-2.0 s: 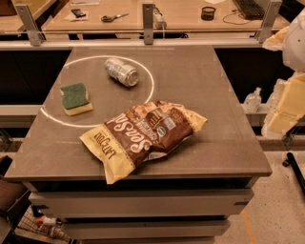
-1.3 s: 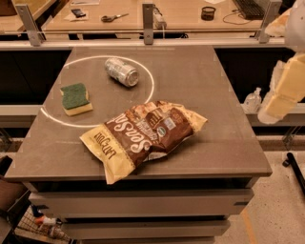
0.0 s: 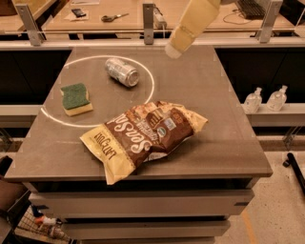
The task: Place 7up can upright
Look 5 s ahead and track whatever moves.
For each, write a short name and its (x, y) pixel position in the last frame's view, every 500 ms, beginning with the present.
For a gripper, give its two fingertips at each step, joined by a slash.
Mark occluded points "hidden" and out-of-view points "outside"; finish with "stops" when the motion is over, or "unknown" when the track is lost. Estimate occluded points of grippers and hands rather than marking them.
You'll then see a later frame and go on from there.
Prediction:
robot gripper with yellow fingers: (172, 54)/(205, 0) (140, 58)/(182, 7) (109, 62)/(158, 14) (98, 63)/(152, 20) (90, 66)/(146, 25) (85, 70)/(141, 30) (84, 71)/(138, 37) (85, 73)/(139, 40) (87, 74)/(139, 43) (88, 75)/(140, 47) (89, 77)/(140, 51)

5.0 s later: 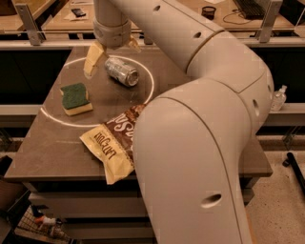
robot gripper with yellow fingers: (89, 77)/(140, 51) (91, 77)/(141, 53) (93, 78)/(142, 54) (93, 78)/(140, 55) (92, 79)/(139, 56) (93, 77)/(141, 55) (98, 78)/(136, 58) (105, 75)/(129, 61) (107, 74)/(127, 61) (108, 72)/(128, 60) (108, 71)/(128, 59)

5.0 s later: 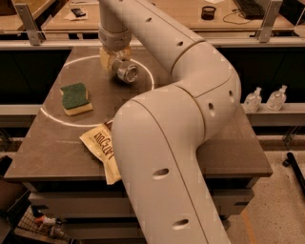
silver 7up can: (122, 68) (129, 61) (131, 50) (131, 41) (126, 36) (128, 37) (130, 38) (134, 41) (135, 43) (136, 45) (136, 48)
robot gripper with yellow fingers: (108, 71)/(128, 59) (114, 64)/(134, 51) (115, 53)/(135, 40) (113, 43)/(133, 31) (109, 38)/(128, 26) (112, 37)/(129, 26) (116, 37)/(130, 26) (121, 40)/(133, 29) (122, 42)/(134, 31) (123, 44)/(134, 33) (124, 47)/(134, 36)

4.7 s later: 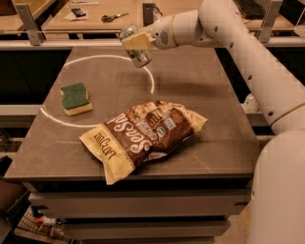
silver 7up can: (136, 46) (135, 50) (136, 52) (137, 53) (136, 56) (134, 58) (132, 61) (132, 62) (132, 63) stops
robot gripper with yellow fingers: (123, 44)/(134, 33) (124, 48)/(134, 37) (125, 51)/(135, 39) (126, 52)/(136, 41) (125, 54)/(135, 43) (124, 57)/(133, 46) (122, 59)/(132, 48) (122, 61)/(131, 49) (122, 61)/(132, 50) stops

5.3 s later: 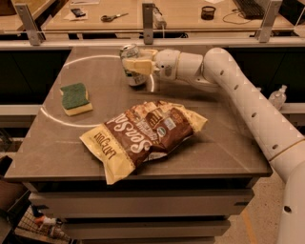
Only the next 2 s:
robot gripper with yellow fingers: (124, 63)/(133, 52) (124, 64)/(133, 53) (123, 67)/(134, 52) (122, 71)/(134, 50) (121, 75)/(135, 48)

